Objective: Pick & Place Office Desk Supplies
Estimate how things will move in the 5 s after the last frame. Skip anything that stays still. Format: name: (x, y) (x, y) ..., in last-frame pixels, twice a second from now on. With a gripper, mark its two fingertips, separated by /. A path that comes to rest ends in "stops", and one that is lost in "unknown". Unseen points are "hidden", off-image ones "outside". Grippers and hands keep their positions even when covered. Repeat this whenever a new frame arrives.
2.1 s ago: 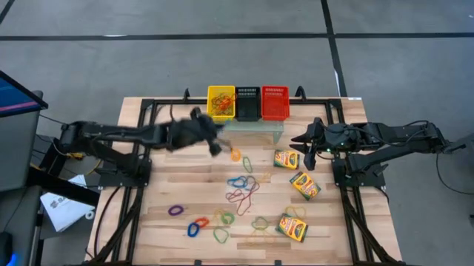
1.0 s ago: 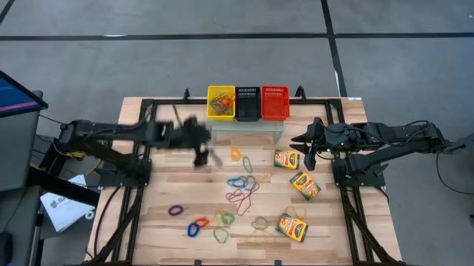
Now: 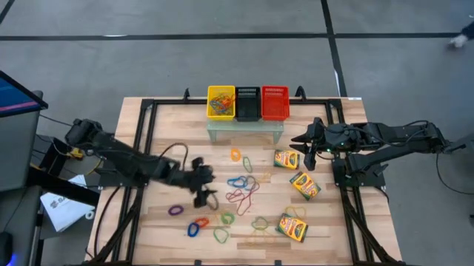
blue rubber band: (236, 181) (236, 181) (237, 181) (236, 166) (233, 130) (229, 102) (221, 106) stops
robot's left gripper: (215, 179)/(216, 191) (229, 174)/(229, 186) (231, 177)/(231, 185) (233, 181)/(233, 181) (238, 139)/(238, 139) (221, 96)/(221, 96) (215, 96)/(220, 106) (239, 145)/(239, 159) (246, 173)/(245, 186) (236, 171)/(236, 183) (234, 172)/(235, 181)

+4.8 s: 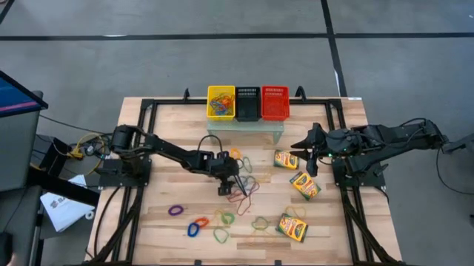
blue rubber band: (240, 183) (240, 181) (239, 160) (232, 122) (220, 107) stops
red rubber band: (235, 196) (235, 196) (235, 196) (235, 196) (235, 196) (235, 196) (235, 196) (235, 196) (235, 196) (235, 181) (236, 163)
robot's left gripper: (235, 172)/(235, 183) (235, 173)/(235, 176) (239, 165)/(239, 165) (229, 103)/(229, 103) (217, 96)/(219, 99) (229, 122)/(232, 135) (244, 165)/(244, 178) (238, 189)/(237, 201) (235, 190)/(235, 197) (234, 191)/(234, 191) (244, 176)/(244, 176)
robot's right gripper: (290, 152)/(291, 147) (288, 153)/(289, 148) (287, 155)/(288, 149) (287, 155)/(288, 149) (287, 155)/(288, 149) (287, 155)/(288, 149) (287, 155)/(288, 150) (287, 160)/(288, 154) (288, 160)/(288, 154) (287, 160)/(288, 154) (278, 162)/(280, 155)

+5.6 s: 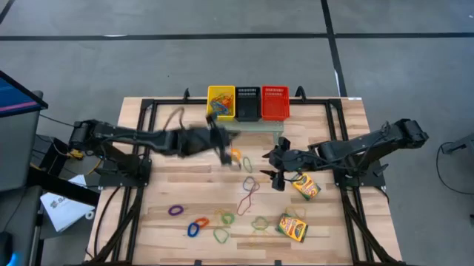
red rubber band: (236, 141) (231, 124) (225, 108) stops
blue rubber band: (249, 183) (249, 183) (249, 183) (249, 183) (249, 183) (249, 183) (249, 183) (250, 183) (245, 147) (233, 105) (225, 98)
robot's left gripper: (240, 132)/(240, 132) (228, 86)/(228, 86) (224, 96)/(228, 103) (238, 136)/(239, 149) (248, 175)/(247, 186) (245, 178)/(244, 189) (245, 180)/(245, 186) (245, 182)/(245, 182) (244, 172)/(244, 172) (228, 101)/(229, 101) (216, 96)/(217, 97)
robot's right gripper: (260, 170)/(262, 157) (269, 170)/(271, 156) (271, 172)/(272, 158) (272, 173)/(273, 159) stops

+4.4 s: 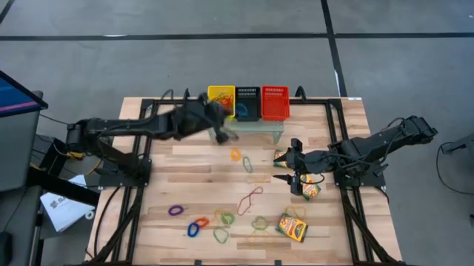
blue rubber band: (239, 111) (225, 98) stops
yellow rubber band: (259, 178) (259, 178) (259, 178) (259, 178) (259, 178) (259, 178) (259, 178) (259, 178) (259, 175) (258, 161) (242, 132)
robot's left gripper: (232, 112)/(232, 112) (217, 96)/(217, 96) (215, 96)/(220, 102) (206, 90)/(212, 99) (185, 120)/(185, 120) (190, 149)/(190, 149) (190, 155)/(190, 155) stops
robot's right gripper: (273, 176)/(274, 162) (273, 176)/(274, 162) (273, 176)/(274, 162) (273, 175)/(273, 160) (265, 168)/(267, 155) (261, 173)/(263, 160) (264, 179)/(263, 167) (266, 175)/(266, 172) (262, 169)/(262, 169) (256, 155)/(256, 155) (239, 124)/(239, 124)

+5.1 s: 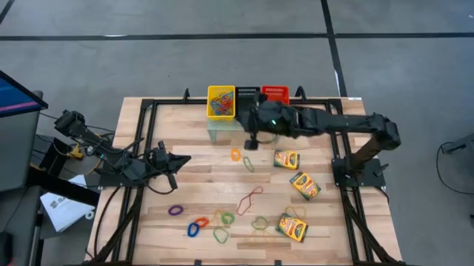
yellow rubber band: (238, 126) (224, 108) (221, 103) stops
robot's left gripper: (191, 157)/(191, 157) (192, 161)/(192, 161) (192, 163)/(192, 163) (192, 164)/(192, 164) (192, 164)/(192, 164) (192, 163)/(192, 163) (193, 170)/(193, 170) (205, 163)/(205, 163) (236, 155)/(236, 155) (245, 160)/(246, 163) (251, 163)/(253, 174)
robot's right gripper: (235, 116)/(235, 116) (223, 83)/(223, 83) (224, 89)/(224, 89) (222, 92)/(225, 86) (242, 77)/(248, 65) (323, 95)/(323, 95) (309, 129)/(309, 129) (304, 144)/(304, 144) (304, 151)/(304, 151) (303, 154)/(303, 153) (301, 155)/(301, 155)

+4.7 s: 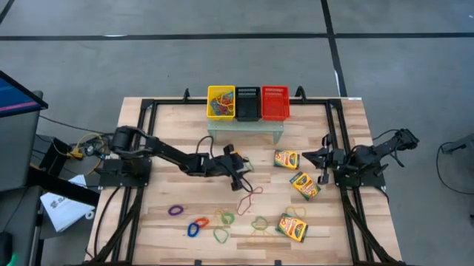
green rubber band: (248, 164) (248, 164) (248, 164) (248, 164) (249, 164) (248, 159) (237, 136) (226, 107) (223, 101) stops
robot's left gripper: (249, 161)/(251, 169) (252, 165)/(253, 175) (250, 164)/(252, 174) (251, 167)/(252, 176) (250, 171)/(250, 172) (254, 170)/(254, 170) (248, 148)/(248, 148) (225, 104)/(225, 104) (223, 100)/(224, 101) (231, 126)/(234, 136) (230, 196)/(228, 207)

